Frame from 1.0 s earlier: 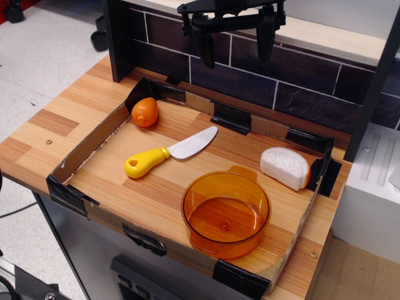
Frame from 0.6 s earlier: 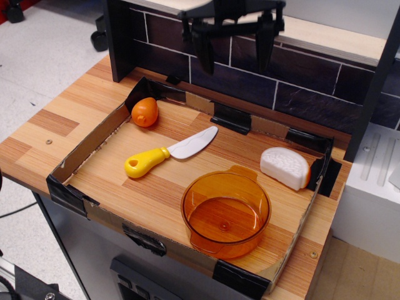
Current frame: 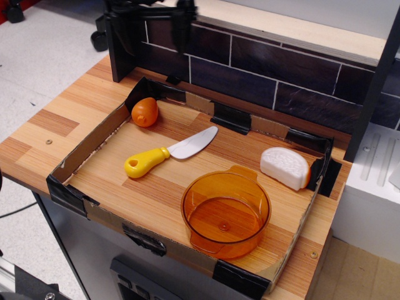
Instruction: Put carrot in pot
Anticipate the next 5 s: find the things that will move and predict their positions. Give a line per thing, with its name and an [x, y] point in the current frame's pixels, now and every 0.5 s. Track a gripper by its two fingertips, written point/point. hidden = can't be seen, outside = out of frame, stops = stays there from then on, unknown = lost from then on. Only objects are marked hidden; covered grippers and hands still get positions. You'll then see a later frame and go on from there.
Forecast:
orange toy carrot: [145, 112] [145, 112] [145, 112] [158, 110] [154, 109] [153, 93] [182, 82] [218, 137] [233, 172] [234, 213] [237, 207]
black robot gripper: [129, 55]/[181, 52] [124, 83]/[168, 89] [137, 104]/[179, 111] [138, 117]/[175, 114] [138, 120]/[170, 124] [137, 107]/[170, 108] [164, 97]/[202, 101] [200, 149]/[238, 162] [216, 181]/[251, 199] [209, 174]/[252, 197] [206, 139]/[257, 157]

